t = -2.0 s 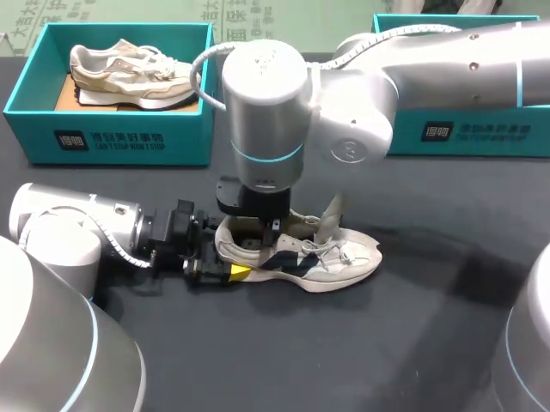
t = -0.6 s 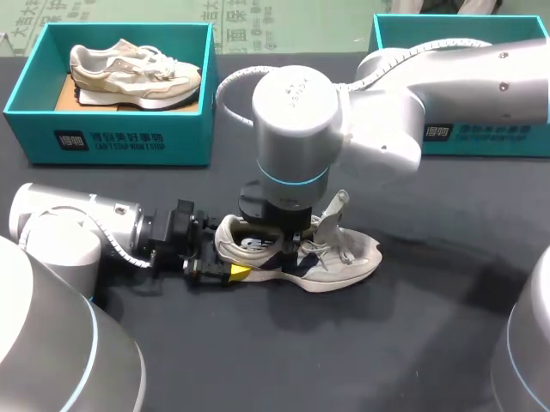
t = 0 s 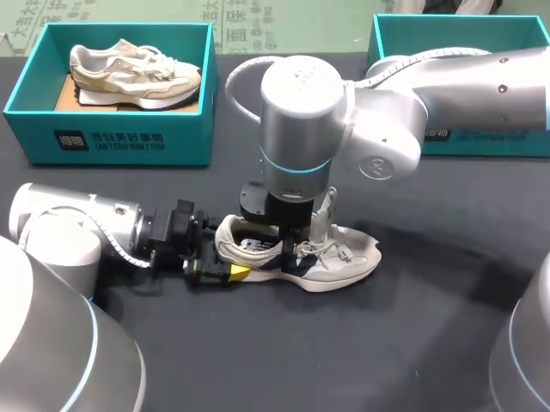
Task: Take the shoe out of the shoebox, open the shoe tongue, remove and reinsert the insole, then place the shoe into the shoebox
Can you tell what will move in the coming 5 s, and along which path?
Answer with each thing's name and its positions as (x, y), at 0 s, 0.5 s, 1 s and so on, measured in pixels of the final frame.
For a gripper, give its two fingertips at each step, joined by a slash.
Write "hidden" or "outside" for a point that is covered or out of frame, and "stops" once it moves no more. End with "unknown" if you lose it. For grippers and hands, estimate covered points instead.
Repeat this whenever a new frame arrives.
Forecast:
black insole: (301, 253) (301, 254) (301, 255) (300, 253) (300, 251) (299, 247) (291, 239) (278, 235) stops
robot's right gripper: (289, 254)/(291, 239) (287, 258)/(289, 245) (285, 262)/(287, 254) (287, 260)/(287, 255) (294, 256)/(294, 254) (302, 242)/(301, 239) (290, 224)/(289, 222) (274, 223)/(272, 220) (279, 230)/(271, 210) (282, 229)/(268, 192) (270, 223)/(259, 188)

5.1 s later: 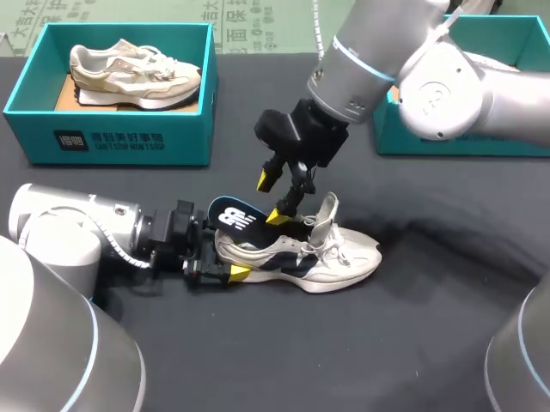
black insole: (276, 235) (276, 235) (276, 235) (276, 235) (276, 235) (276, 234) (261, 223) (249, 214) (242, 201) (240, 162) (260, 168)
robot's right gripper: (271, 221)/(262, 191) (264, 215)/(260, 196) (263, 221)/(259, 205) (256, 230)/(254, 220) (254, 234)/(253, 226) (255, 226)/(255, 224) (242, 211)/(241, 209) (224, 196)/(223, 194) (220, 179)/(219, 176) (225, 141)/(223, 138) (250, 146)/(248, 143)

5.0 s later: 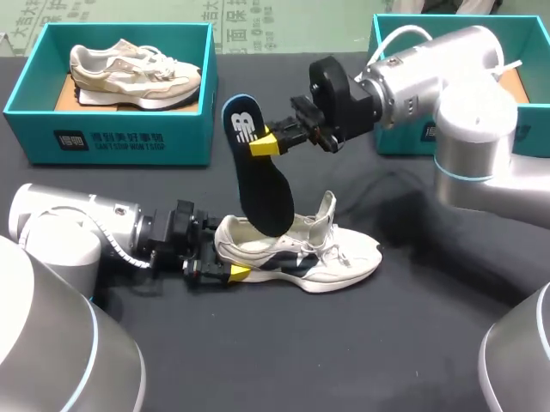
black insole: (260, 168) (296, 139) (318, 139) (338, 148) (361, 158) (383, 163) (376, 174) (370, 181) stops
robot's left gripper: (252, 234)/(250, 268) (252, 234)/(250, 268) (252, 234)/(250, 268) (252, 234)/(250, 268) (252, 234)/(250, 268) (252, 234)/(250, 268) (252, 234)/(250, 268) (252, 234)/(250, 268) (248, 230)/(246, 266) (240, 229)/(237, 266) (235, 225)/(230, 264)
robot's right gripper: (250, 146)/(248, 143) (295, 100)/(293, 97) (313, 105)/(312, 102) (346, 114)/(344, 113) (357, 119)/(357, 118) (383, 116)/(382, 116) (378, 130)/(378, 129) (366, 135)/(367, 134) stops

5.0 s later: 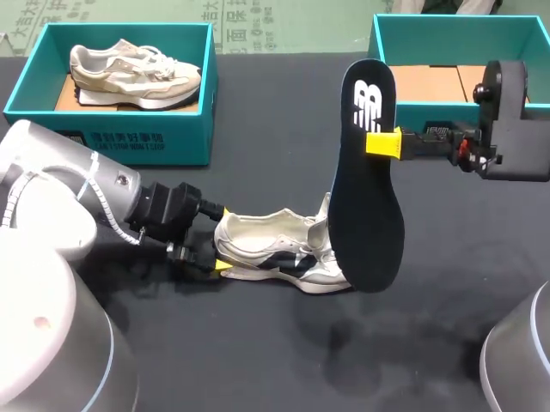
white sneaker with dark side logo: (296, 251) (295, 251) (295, 251) (295, 251) (295, 251) (295, 251) (295, 251) (293, 250) (291, 249) (289, 247) (283, 251)
robot's left gripper: (235, 225)/(230, 264) (234, 212)/(228, 253) (237, 210)/(230, 251) (242, 212)/(235, 254) (251, 193)/(242, 235) (271, 184)/(261, 226) (285, 198)/(279, 231) (287, 214)/(284, 231) (286, 224)/(286, 225) (291, 216)/(290, 217) (285, 219)/(284, 220)

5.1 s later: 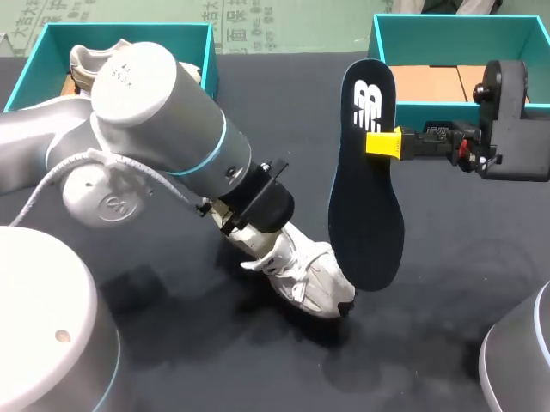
white sneaker with dark side logo: (281, 251) (270, 259) (266, 260) (275, 271) (281, 276) (286, 279) (290, 282) stops
black insole: (366, 182) (366, 182) (366, 182) (366, 182) (366, 182) (366, 182) (366, 182) (366, 182) (366, 182) (367, 181) (377, 174)
robot's left gripper: (283, 219)/(282, 220) (281, 224)/(280, 224) (284, 227)/(282, 227) (294, 243)/(293, 243) (297, 253)/(295, 254) (302, 260)/(300, 260) (319, 255)/(297, 257) (338, 199)/(290, 215) (308, 173)/(266, 198) (303, 145)/(275, 178) (299, 128)/(283, 165)
robot's right gripper: (367, 138)/(367, 137) (367, 138)/(367, 137) (367, 138)/(367, 137) (367, 138)/(367, 137) (367, 138)/(367, 137) (367, 138)/(367, 137) (367, 138)/(367, 137) (367, 138)/(367, 137) (367, 138)/(367, 137) (367, 138)/(367, 137) (382, 130)/(382, 130)

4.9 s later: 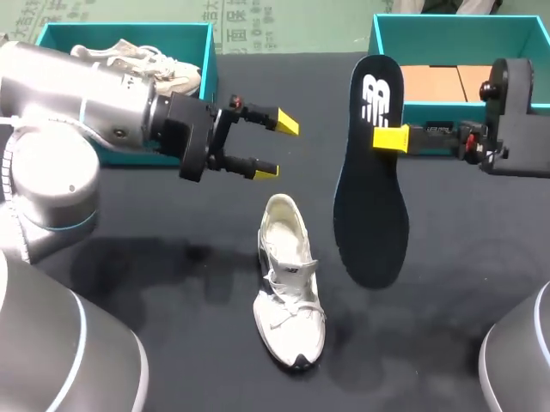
black insole: (372, 178) (398, 160) (391, 148) (376, 133) (368, 132) (354, 140) (340, 146) (335, 143) (336, 140) (332, 140) (302, 142)
robot's left gripper: (298, 130)/(280, 167) (300, 125)/(290, 164) (300, 125)/(290, 164) (300, 125)/(290, 164) (301, 125)/(290, 164) (308, 119)/(299, 158) (323, 117)/(315, 157) (330, 127)/(326, 145) (336, 135)/(336, 138) (332, 137)/(331, 139) (302, 138)/(301, 141)
robot's right gripper: (375, 133)/(375, 132) (401, 112)/(401, 112) (393, 96)/(393, 97) (376, 84)/(376, 86) (362, 87)/(363, 90) (350, 101)/(350, 104) (336, 106)/(337, 109) (331, 105)/(331, 109) (331, 105)/(332, 109) (336, 95)/(338, 114) (353, 92)/(357, 133)

